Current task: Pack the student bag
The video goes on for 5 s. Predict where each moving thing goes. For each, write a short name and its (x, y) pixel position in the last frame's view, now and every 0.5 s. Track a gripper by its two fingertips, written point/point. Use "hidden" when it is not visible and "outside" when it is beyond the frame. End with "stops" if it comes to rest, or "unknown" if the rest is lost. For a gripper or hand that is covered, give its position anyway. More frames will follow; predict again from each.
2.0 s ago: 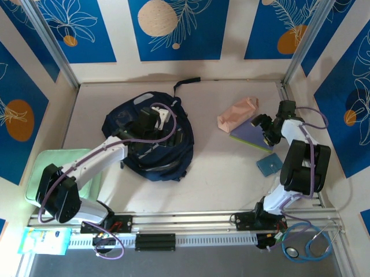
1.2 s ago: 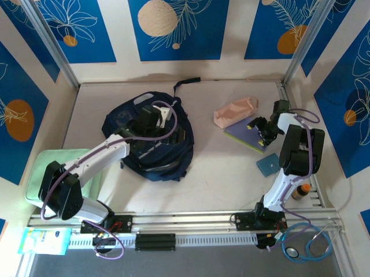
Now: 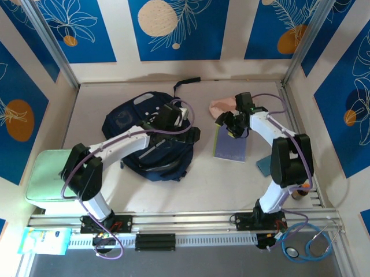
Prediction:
purple notebook with green spine: (230, 141) (229, 142) (227, 148) (228, 150) (227, 150) (228, 150) (229, 149) (229, 146) (224, 141) (215, 133) (195, 118)
robot's left gripper: (179, 133)/(197, 136) (187, 135)/(204, 138) (194, 139)/(210, 141) (212, 145)/(220, 144) (211, 148)/(219, 148) (212, 149)/(220, 148) (217, 146)/(221, 145) (221, 143)/(226, 142) (222, 148)/(225, 148) (213, 139)/(214, 138) (190, 117)/(190, 117)
robot's right gripper: (219, 125)/(229, 133) (222, 135)/(232, 142) (216, 155)/(227, 160) (235, 141)/(244, 147) (235, 144)/(244, 150) (235, 144)/(243, 150) (237, 144)/(245, 150) (237, 144)/(245, 150) (234, 145)/(240, 150) (229, 139)/(238, 148) (208, 126)/(213, 139)

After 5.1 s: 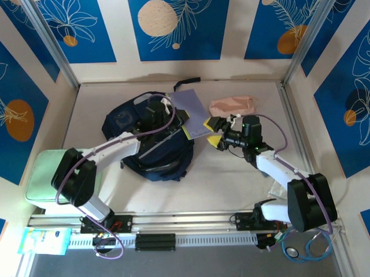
navy blue backpack: (151, 135) (151, 135) (151, 135) (151, 135) (151, 135) (152, 134) (155, 135) (159, 136) stops
purple notebook with green spine: (191, 114) (193, 112) (200, 110) (217, 112) (227, 117) (226, 120) (211, 130) (193, 140) hidden hidden hidden
robot's left gripper: (188, 116)/(189, 116) (186, 111)/(187, 110) (169, 122)/(179, 113) (159, 136)/(176, 140) (162, 145)/(172, 152) (167, 145)/(167, 145) (165, 120)/(165, 120) (170, 118)/(170, 118) (171, 117)/(171, 117) (170, 116)/(170, 116) (175, 121)/(182, 123)
robot's right gripper: (205, 124)/(209, 136) (197, 120)/(197, 124) (208, 120)/(208, 120) (231, 124)/(231, 124) (232, 127)/(232, 127) (233, 127)/(233, 128) (219, 143)/(219, 143) (192, 142)/(193, 142) (175, 136)/(176, 136) (172, 131)/(177, 139) (208, 133)/(215, 143)

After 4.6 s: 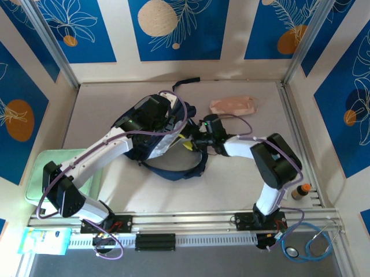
navy blue backpack: (161, 136) (161, 137) (161, 137) (161, 137) (161, 137) (164, 133) (166, 128) (168, 123) stops
robot's left gripper: (170, 116)/(170, 116) (176, 123)/(188, 126) (134, 149)/(146, 144) (122, 161)/(128, 154) (130, 154)/(130, 154) (142, 144)/(142, 144) (147, 147)/(147, 147) (150, 147)/(150, 147) stops
robot's right gripper: (179, 134)/(184, 142) (213, 132)/(222, 142) (201, 146)/(213, 152) (198, 153)/(210, 159) (198, 155)/(206, 159) (206, 130)/(213, 134) (204, 128)/(215, 130) (169, 161)/(176, 159) (165, 155)/(171, 153) (167, 150)/(172, 149) (179, 151)/(181, 151)

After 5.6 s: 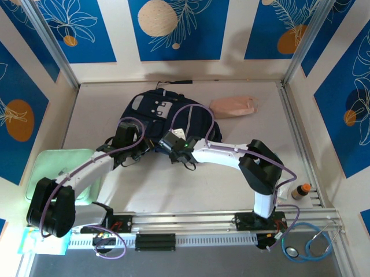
navy blue backpack: (168, 123) (168, 123) (163, 124) (154, 124) (152, 123) (152, 123) (152, 123) (152, 122) (157, 122) (164, 123) (169, 124)
pink pencil case: (232, 107) (232, 107) (232, 107) (232, 107) (232, 107) (232, 107) (232, 107) (232, 107) (235, 108) (238, 110) (240, 112)
robot's left gripper: (152, 146)/(152, 146) (149, 145)/(149, 145) (134, 148)/(140, 143) (134, 159)/(141, 150) (143, 157)/(146, 153) (144, 157)/(145, 157) (145, 157)/(145, 156) (145, 155)/(145, 155) (141, 150)/(141, 150) (126, 146)/(133, 141) (136, 154)/(142, 147)
robot's right gripper: (180, 151)/(182, 151) (203, 151)/(204, 151) (191, 153)/(192, 153) (158, 158)/(158, 158) (158, 160)/(158, 160) (184, 153)/(184, 153) (187, 149)/(190, 148) (195, 142)/(196, 142) (186, 160)/(186, 160) (156, 161)/(156, 161) (153, 161)/(153, 161)

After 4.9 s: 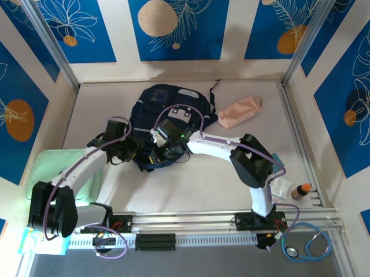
navy blue backpack: (169, 124) (169, 124) (169, 124) (169, 124) (168, 125) (170, 127) (172, 131) (172, 132) stops
robot's left gripper: (135, 153)/(141, 146) (139, 154)/(141, 152) (140, 153)/(140, 153) (138, 153)/(138, 152) (141, 152)/(141, 152) (144, 154)/(144, 154) (146, 163)/(156, 161) (161, 140)/(173, 151) (168, 143)/(173, 155) (174, 146)/(175, 151) (174, 142)/(174, 142)
robot's right gripper: (153, 161)/(153, 161) (154, 163)/(154, 163) (178, 162)/(178, 162) (197, 148)/(197, 148) (205, 137)/(208, 136) (204, 132)/(213, 132) (204, 136)/(215, 139) (208, 132)/(217, 137) (211, 126)/(224, 133) (211, 125)/(224, 132) (203, 121)/(211, 126)

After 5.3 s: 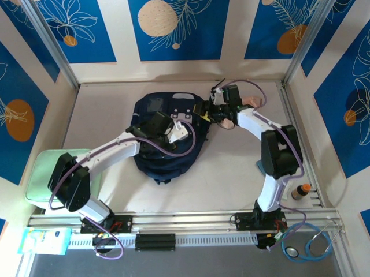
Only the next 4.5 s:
robot's right gripper: (195, 111)/(202, 115) (191, 113)/(198, 116) (192, 124)/(197, 126) (192, 126)/(196, 127) (193, 129)/(196, 128) (195, 128)/(195, 128) (196, 130)/(196, 130) (195, 125)/(199, 124) (192, 129)/(197, 129) (193, 132)/(197, 131)

